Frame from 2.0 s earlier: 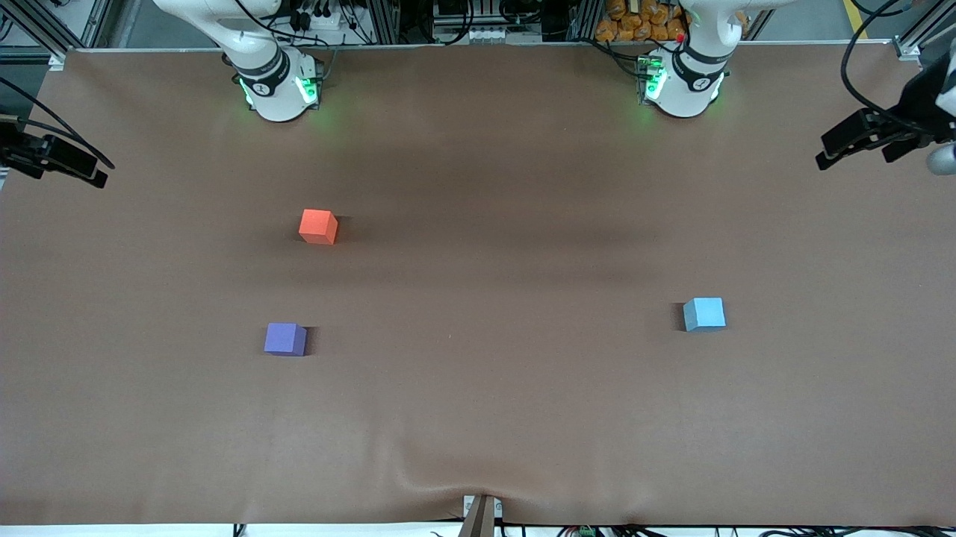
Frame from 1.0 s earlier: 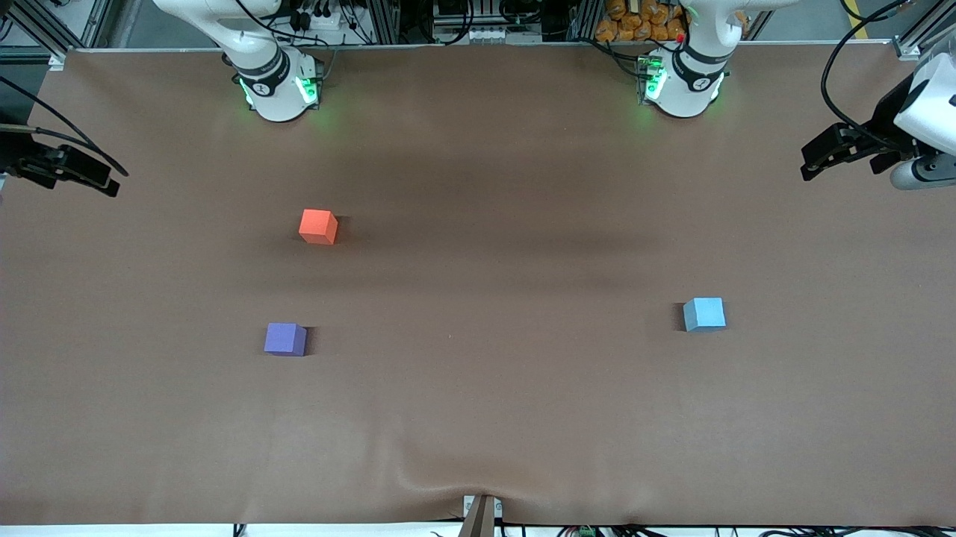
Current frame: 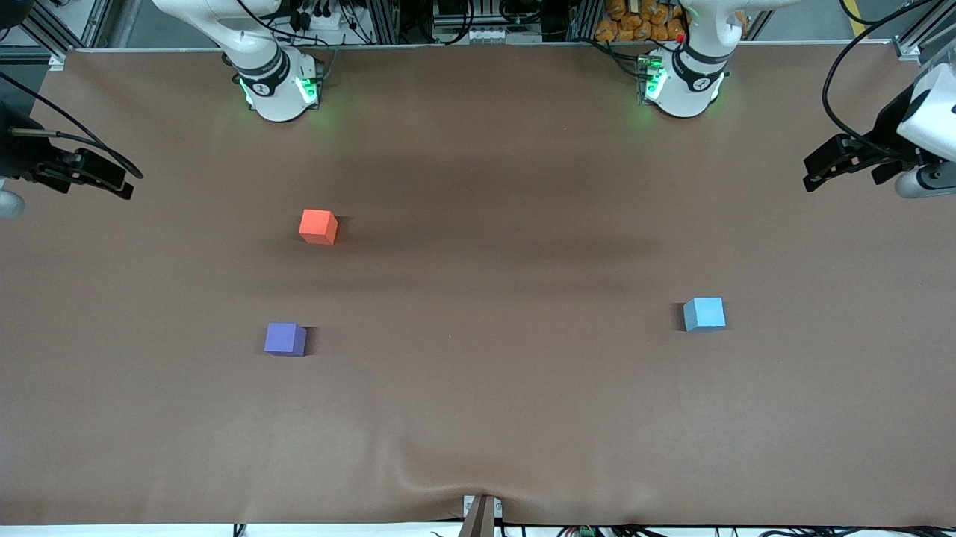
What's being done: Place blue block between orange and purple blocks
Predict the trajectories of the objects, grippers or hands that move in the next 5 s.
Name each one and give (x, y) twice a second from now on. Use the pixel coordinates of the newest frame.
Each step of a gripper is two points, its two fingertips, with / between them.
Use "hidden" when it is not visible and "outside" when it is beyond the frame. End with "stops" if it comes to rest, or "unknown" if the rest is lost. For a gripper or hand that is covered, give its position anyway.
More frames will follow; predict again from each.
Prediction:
light blue block: (704, 315) (704, 315) (704, 315) (704, 315) (704, 315) (694, 315) (657, 314) (621, 313) hidden hidden hidden
robot's left gripper: (809, 187)/(871, 180) (818, 188)/(880, 180) (808, 194)/(868, 186) (739, 268)/(788, 263) (700, 303)/(741, 300) (693, 313)/(733, 312) (685, 316)/(717, 316) (631, 313)/(655, 317) (510, 282)/(534, 286) (440, 265)/(463, 266) (415, 273)/(453, 273)
robot's right gripper: (71, 188)/(129, 194) (87, 184)/(146, 187) (114, 172)/(173, 172) (96, 169)/(156, 168) (99, 166)/(158, 164) (134, 173)/(190, 170) (186, 199)/(237, 193) (189, 200)/(240, 194) (196, 202)/(246, 196) (226, 222)/(273, 214) (252, 235)/(298, 227)

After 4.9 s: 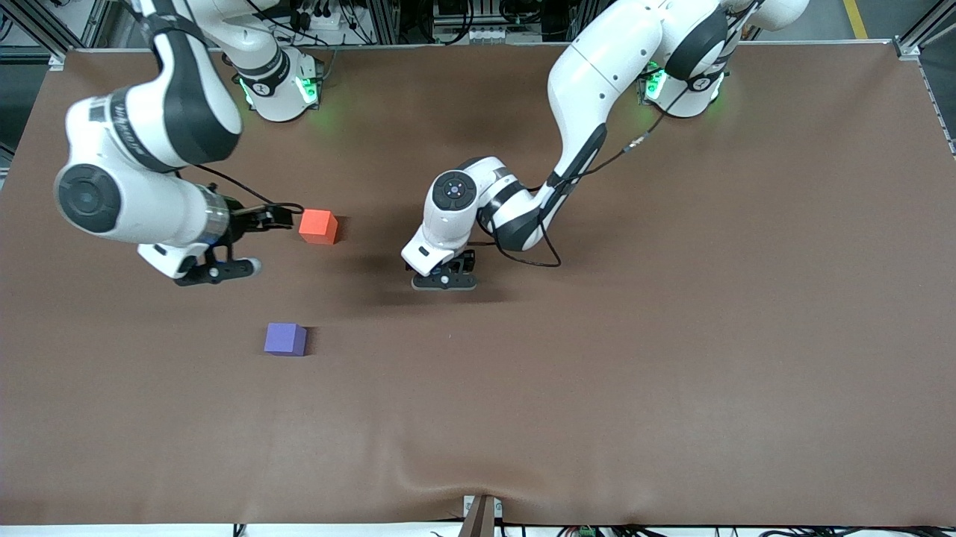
light blue block: hidden hidden hidden hidden (435, 279) (436, 279) (416, 282) (357, 280) (305, 273) stops
robot's left gripper: (418, 271)/(452, 271) (432, 303)/(475, 300) (605, 380)/(649, 362) (735, 370)/(778, 345) (806, 324)/(860, 306) (829, 286)/(886, 269) (836, 263)/(895, 247) (846, 255)/(906, 239) (839, 254)/(899, 240) (838, 253)/(898, 239) (844, 247)/(904, 232)
robot's right gripper: (243, 232)/(289, 224) (297, 256)/(340, 248) (356, 268)/(398, 264) (406, 271)/(445, 271) (415, 268)/(453, 269) (423, 266)/(456, 267) (420, 274)/(442, 275) (343, 278)/(365, 281) (292, 269)/(313, 275) (291, 274)/(312, 278) (284, 274)/(305, 277)

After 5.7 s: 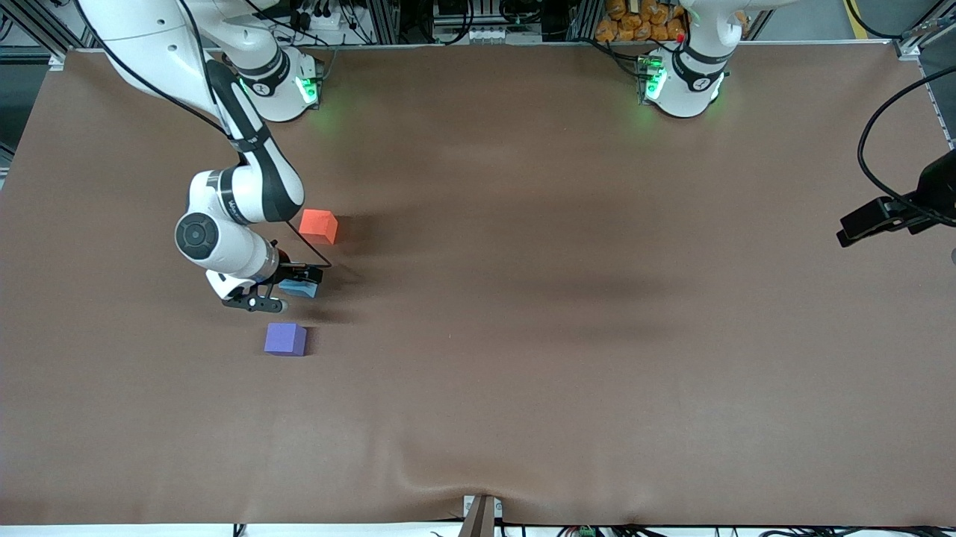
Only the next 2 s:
robot's left gripper: (844, 241)/(906, 229) (820, 242)/(879, 232) (807, 220)/(864, 209) (822, 219)/(879, 208) (838, 209)/(896, 196)
robot's right gripper: (279, 276)/(314, 280) (240, 275)/(279, 278) (137, 238)/(182, 236) (51, 199)/(110, 195) (50, 188)/(109, 188)

